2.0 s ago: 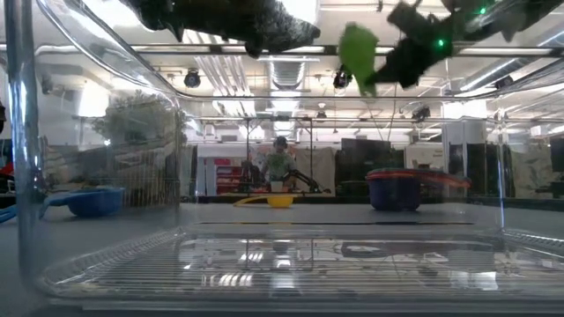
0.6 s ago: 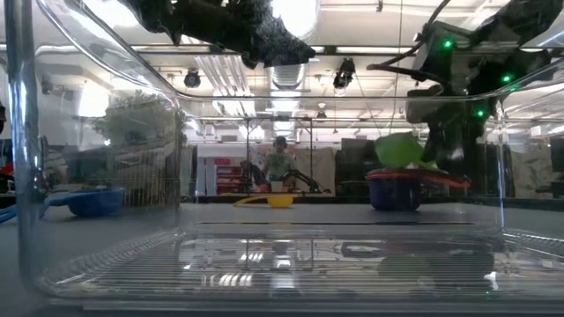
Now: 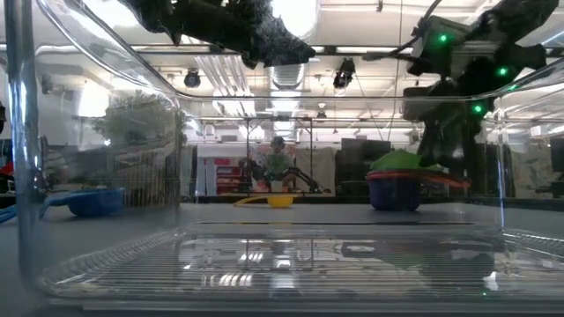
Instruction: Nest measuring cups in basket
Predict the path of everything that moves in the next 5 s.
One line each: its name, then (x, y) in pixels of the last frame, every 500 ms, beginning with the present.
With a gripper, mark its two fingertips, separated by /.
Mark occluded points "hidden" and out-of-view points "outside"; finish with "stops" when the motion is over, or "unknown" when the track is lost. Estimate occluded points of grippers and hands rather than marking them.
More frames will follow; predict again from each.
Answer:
green measuring cup: (404, 164) (399, 177) stops
blue measuring cup: (85, 203) (85, 203) (85, 203) (85, 203) (85, 203) (85, 203) (85, 203) (85, 203) (102, 195) (184, 119) (265, 43)
robot's left gripper: (308, 59)/(313, 54) (307, 62)/(312, 57) (297, 72)/(301, 68) (228, 124)/(230, 118) (131, 149)/(139, 144) (81, 157)/(91, 152) (45, 197)/(62, 191) (45, 211)/(63, 203) (85, 201)/(86, 200) (206, 104)/(206, 104) (271, 27)/(271, 27)
robot's right gripper: (421, 164)/(420, 155) (415, 164)/(412, 159) (385, 82)/(386, 84) (384, 73)/(384, 76) (384, 69)/(383, 72) (386, 79)/(385, 82) (385, 79)/(385, 82) (385, 79)/(385, 82) (385, 79)/(385, 82) (379, 62)/(379, 66) (371, 24)/(368, 34)

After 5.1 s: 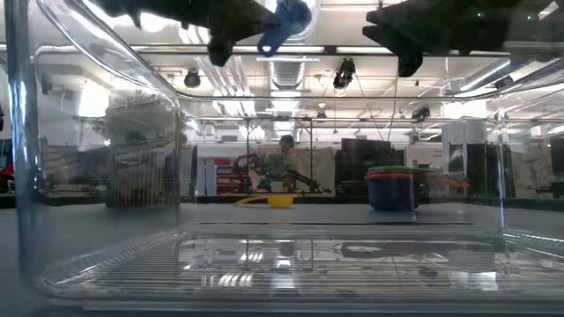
blue measuring cup: (287, 22) (305, 20) (307, 16) (310, 28) (313, 43) (341, 74) (381, 114) (396, 139) (397, 153) (395, 159) (395, 161)
robot's left gripper: (280, 23)/(280, 23) (302, 19)/(302, 19) (302, 16)/(302, 16) (302, 17)/(302, 17) (302, 33)/(302, 31) (295, 53)/(297, 44) (294, 55)/(297, 47) (294, 57)/(297, 49) (295, 65)/(298, 58) (295, 67)/(297, 60) (294, 72)/(297, 64)
robot's right gripper: (368, 21)/(365, 31) (336, 38)/(335, 48) (312, 37)/(309, 48) (299, 39)/(297, 46) (301, 57)/(301, 57) (358, 81)/(358, 81) (407, 118)/(407, 118) (407, 137)/(407, 137) (402, 140)/(402, 142) (397, 112)/(399, 133) (401, 88)/(401, 111)

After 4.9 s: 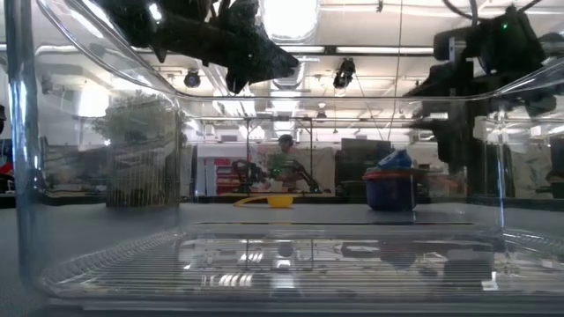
green measuring cup: (394, 177) (394, 177) (394, 177) (392, 176) (382, 175) stops
blue measuring cup: (395, 161) (395, 161) (395, 161) (393, 161) (383, 164) (371, 171) stops
purple measuring cup: (394, 193) (394, 193) (394, 193) (392, 193) (381, 192) stops
red measuring cup: (398, 186) (398, 186) (398, 186) (396, 185) (387, 184) stops
orange measuring cup: (399, 181) (399, 181) (399, 181) (397, 181) (388, 180) stops
robot's left gripper: (294, 72)/(297, 64) (294, 71)/(297, 63) (294, 69)/(297, 61) (294, 69)/(297, 61) (293, 73)/(296, 65) (293, 73)/(296, 65) (289, 81)/(292, 74) stops
robot's right gripper: (401, 103)/(403, 126) (429, 130)/(433, 135) (428, 149)/(428, 149) (412, 165)/(412, 165) (402, 162)/(402, 162) (397, 155)/(397, 155) (389, 138)/(387, 139) (380, 163)/(371, 153) (370, 180)/(361, 165) (362, 183)/(354, 166) (334, 135)/(336, 131)

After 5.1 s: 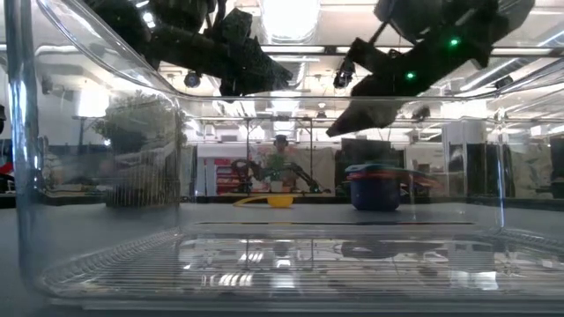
blue measuring cup: (369, 172) (369, 172) (374, 169) (377, 170) (380, 172) stops
robot's left gripper: (288, 85)/(290, 78) (288, 84)/(291, 77) (288, 84)/(291, 77) (288, 84)/(291, 77) (262, 135)/(265, 131) (257, 132)/(259, 130) (261, 130)/(263, 129) (265, 173)/(263, 175) (256, 187)/(253, 191) (245, 187)/(239, 191) (239, 192)/(230, 196)
robot's right gripper: (331, 134)/(336, 130) (336, 173)/(337, 162) (380, 161)/(379, 151) (380, 125)/(382, 119) (381, 96)/(383, 96) (381, 97)/(383, 98) (380, 97)/(382, 98) (381, 100)/(383, 101) (384, 108)/(386, 108) stops

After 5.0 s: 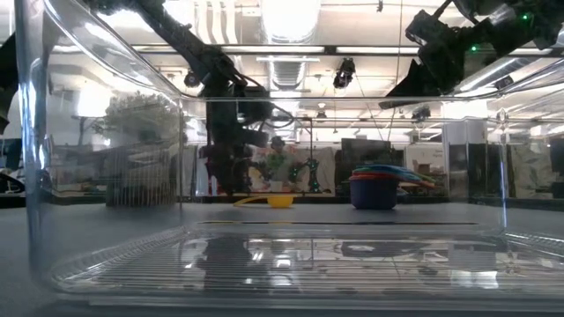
yellow measuring cup: (275, 201) (275, 201) (273, 201) (286, 162) (309, 108) (331, 71) (342, 57) (341, 59) (348, 67) (360, 80) (372, 97)
clear plastic bin: (314, 178) (331, 177) (338, 177) stops
robot's left gripper: (239, 192)/(230, 196) (245, 198)/(234, 202) (243, 206)/(237, 207) (245, 180)/(242, 180) (286, 117)/(288, 118) (320, 86)/(327, 85) (327, 85)/(334, 83) (325, 91)/(332, 90) (326, 91)/(333, 90) (300, 96)/(317, 97) (293, 79)/(304, 71)
robot's right gripper: (382, 105)/(384, 106) (378, 100)/(381, 101) (378, 99)/(381, 101) (378, 99)/(381, 101) (371, 84)/(376, 92) (370, 62)/(376, 75) (339, 70)/(348, 82) (331, 76)/(337, 88) (331, 83)/(331, 83) (343, 100)/(343, 100) (383, 103)/(383, 103)

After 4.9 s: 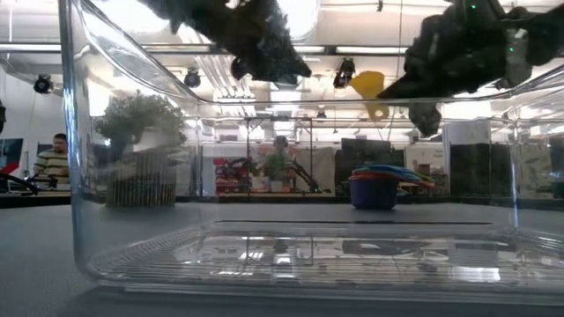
yellow measuring cup: (370, 90) (382, 123) (380, 154) (377, 163) (376, 166) (375, 168) (377, 169) (379, 169) (382, 169) stops
robot's left gripper: (297, 82)/(309, 75) (284, 90)/(292, 82) (285, 92)/(293, 85) (285, 95)/(292, 87) (284, 96)/(292, 89) (283, 99)/(290, 92) (283, 98)/(289, 93) (285, 97)/(285, 97) (284, 100)/(284, 100) (283, 89)/(283, 89) (275, 85)/(275, 85)
robot's right gripper: (378, 101)/(378, 101) (389, 123)/(389, 123) (387, 153)/(387, 153) (382, 142)/(385, 153) (381, 108)/(384, 125) (380, 126)/(380, 127) (355, 143)/(355, 143) (363, 171)/(363, 171) (394, 161)/(394, 161) (391, 112)/(391, 112) (397, 124)/(400, 125)

